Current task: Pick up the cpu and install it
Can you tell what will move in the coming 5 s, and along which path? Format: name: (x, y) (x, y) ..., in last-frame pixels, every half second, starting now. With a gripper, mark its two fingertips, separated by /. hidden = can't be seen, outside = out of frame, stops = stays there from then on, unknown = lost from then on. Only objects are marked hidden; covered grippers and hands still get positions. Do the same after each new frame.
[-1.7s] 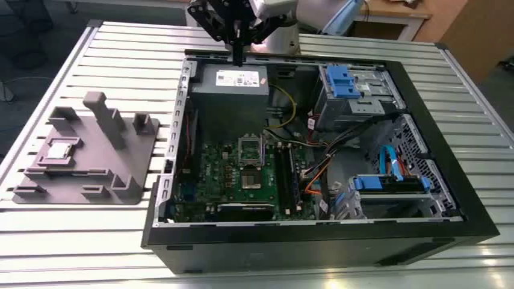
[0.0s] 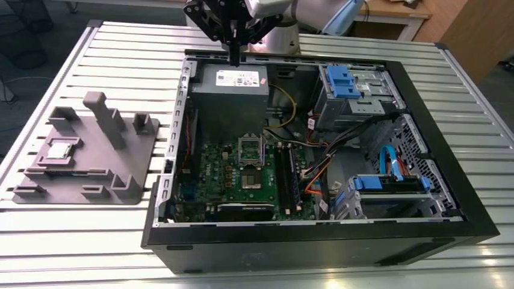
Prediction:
gripper: (236, 69)/(236, 69) (235, 69)/(234, 69) (232, 69)/(232, 69) (230, 69)/(230, 69) (229, 69)/(229, 69) (228, 69)/(228, 69) (227, 69)/(227, 69) (226, 69)/(226, 69) (224, 69)/(223, 69) (220, 69)/(220, 69) (216, 69)/(216, 69)

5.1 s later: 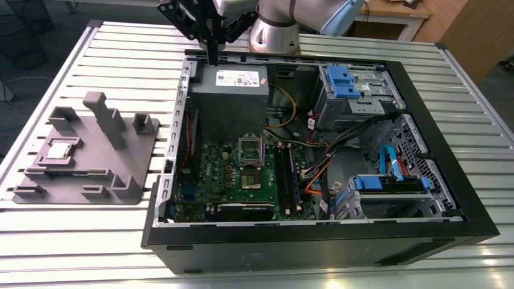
gripper: (216, 69)/(215, 69) (214, 69)/(214, 69) (213, 69)/(213, 69) (211, 69)/(210, 68) (207, 68)/(206, 68) (202, 68)/(202, 68) (197, 68)/(197, 68) (194, 68)/(194, 68) (194, 68)/(193, 68) (192, 68)/(192, 68) (189, 68)/(189, 68)

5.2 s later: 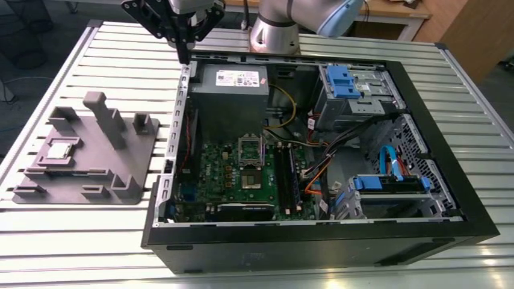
gripper: (187, 68)/(187, 68) (179, 68)/(179, 68) (173, 68)/(173, 68) (166, 68)/(166, 68) (157, 68)/(157, 68) (148, 68)/(148, 68) (139, 68)/(139, 68) (130, 68)/(130, 68) (121, 68)/(121, 68) (112, 68)/(112, 68) (104, 68)/(104, 67)

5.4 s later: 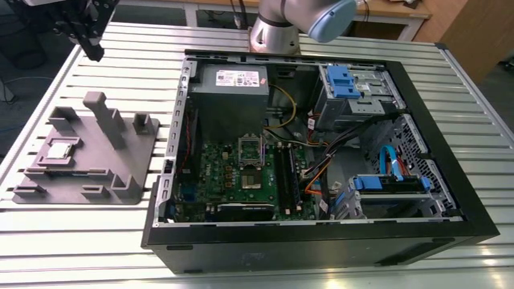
gripper: (98, 68)/(97, 68) (89, 68)/(89, 68) (82, 68)/(82, 68) (78, 68)/(77, 68) (77, 68)/(77, 68) (76, 68)/(76, 68) (75, 69)/(75, 69) (75, 69)/(74, 69) (72, 71)/(72, 71) (69, 74)/(69, 74) (67, 77)/(67, 77)

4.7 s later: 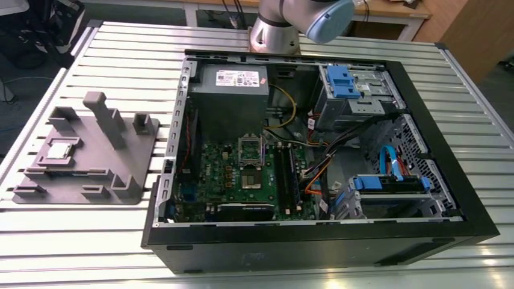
gripper: (69, 75)/(68, 75) (66, 79)/(66, 79) (64, 82)/(63, 82) (60, 86)/(59, 86) (55, 89)/(55, 89) (50, 94)/(50, 94) (46, 97)/(45, 97) (43, 101)/(43, 101) (41, 104)/(41, 104) (40, 107)/(40, 107) (40, 110)/(40, 110)

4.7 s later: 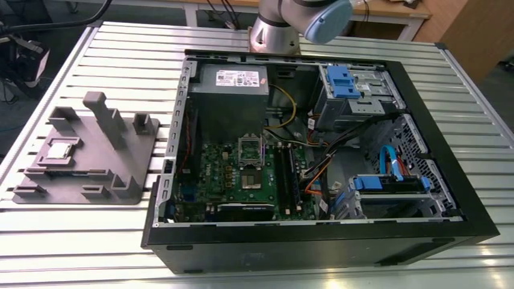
gripper: (40, 108)/(40, 108) (40, 112)/(40, 112) (40, 114)/(40, 114) (40, 116)/(40, 116) (41, 118)/(40, 118) (41, 119)/(41, 119) (41, 119)/(41, 119) (41, 119)/(41, 119) (41, 120)/(41, 120) (41, 122)/(41, 122) (42, 125)/(42, 125)

